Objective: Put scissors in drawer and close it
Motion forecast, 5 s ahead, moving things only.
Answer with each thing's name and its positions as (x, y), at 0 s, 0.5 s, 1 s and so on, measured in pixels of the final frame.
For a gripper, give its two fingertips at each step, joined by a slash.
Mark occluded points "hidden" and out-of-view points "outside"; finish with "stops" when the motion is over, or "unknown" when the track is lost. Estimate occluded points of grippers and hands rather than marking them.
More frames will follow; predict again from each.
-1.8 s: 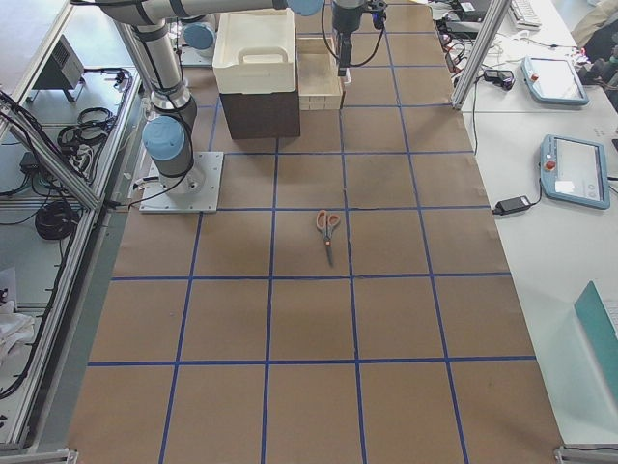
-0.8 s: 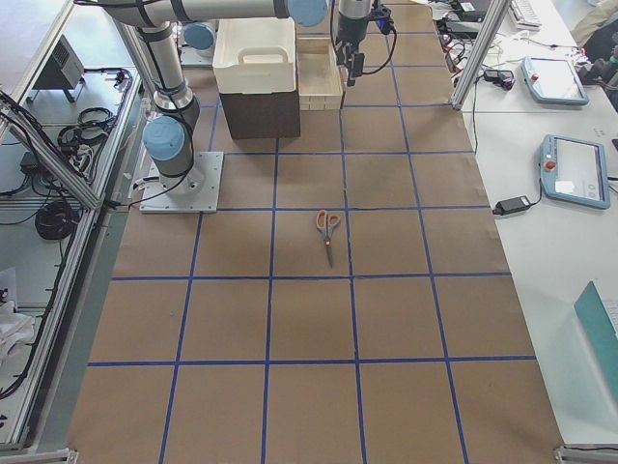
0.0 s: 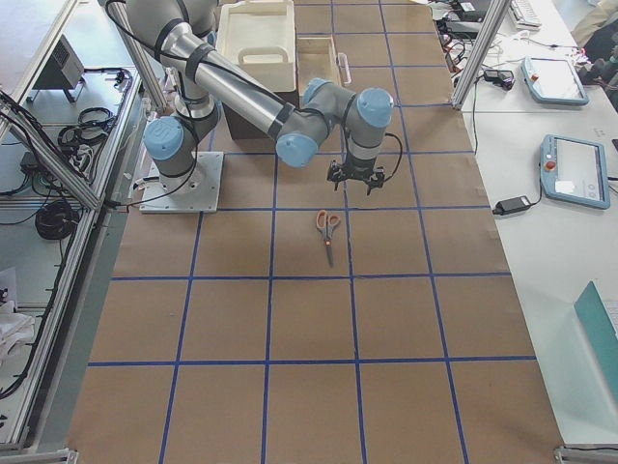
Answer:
orange-handled scissors: (328, 231) (328, 231) (328, 231) (328, 231) (328, 231) (328, 231) (329, 231) (332, 222) (335, 159) (338, 96) (330, 59)
robot's right gripper: (338, 187)/(368, 192) (325, 230)/(353, 227) (317, 235)/(344, 231) (313, 235)/(339, 231) (314, 235)/(338, 232) (319, 236)/(335, 234) (322, 236)/(331, 235) (327, 237)/(337, 236) (339, 199)/(350, 200) (338, 107)/(348, 108) (322, 63)/(331, 64)

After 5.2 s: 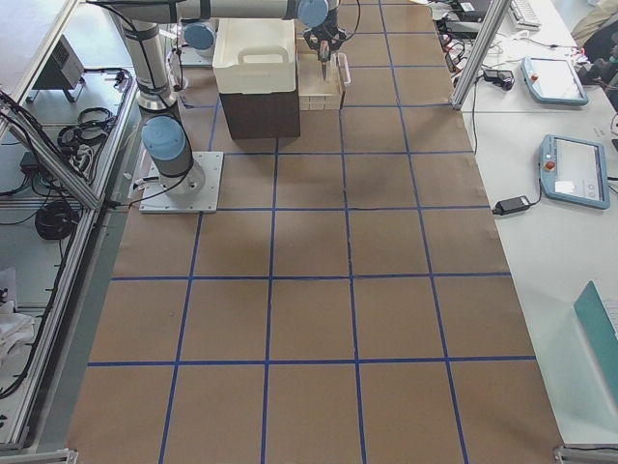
orange-handled scissors: (324, 49) (321, 53) (317, 56) (313, 60) (315, 63) (315, 66) stops
robot's right gripper: (319, 59)/(328, 59) (315, 59)/(324, 59) (311, 61)/(319, 61) (309, 67)/(317, 68) (311, 70)/(319, 70) (312, 72)/(320, 73) (312, 74)/(320, 75) (307, 72)/(324, 74) (304, 56)/(327, 59) (315, 49)/(340, 53) (325, 58)/(350, 68)

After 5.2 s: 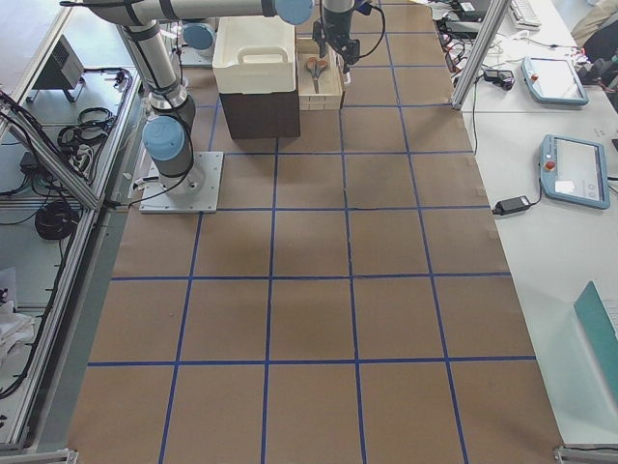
wooden drawer with white handle: (320, 73) (320, 73) (320, 73) (320, 73) (319, 73) (317, 73) (314, 73) (310, 73) (304, 73) (297, 73) (290, 73)
robot's left gripper: outside (348, 3)/(353, 14) (356, 34)/(362, 45) (354, 55)/(362, 68) (349, 61)/(356, 75) (344, 61)/(351, 75) (339, 61)/(346, 75) (334, 60)/(341, 75) (328, 62)/(334, 77) (320, 63)/(325, 80) (314, 62)/(318, 79)
robot's right gripper: (323, 57)/(344, 72) (319, 48)/(330, 67) (324, 47)/(328, 67) stops

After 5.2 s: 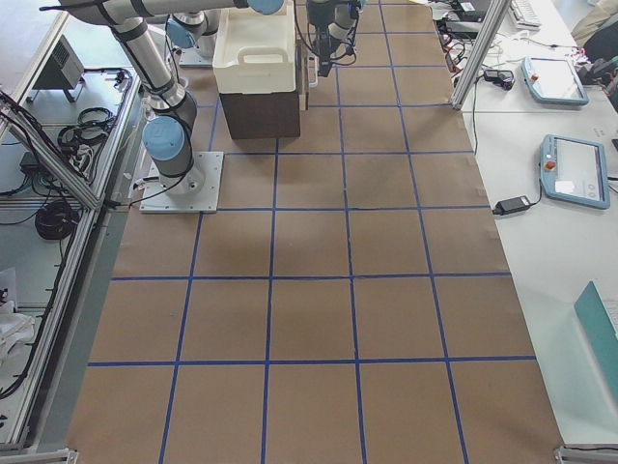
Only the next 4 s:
robot's left gripper: (311, 62)/(315, 79) (305, 61)/(309, 80) (304, 61)/(307, 79) (323, 55)/(328, 72) (348, 33)/(352, 47) (357, 1)/(359, 13) outside outside outside

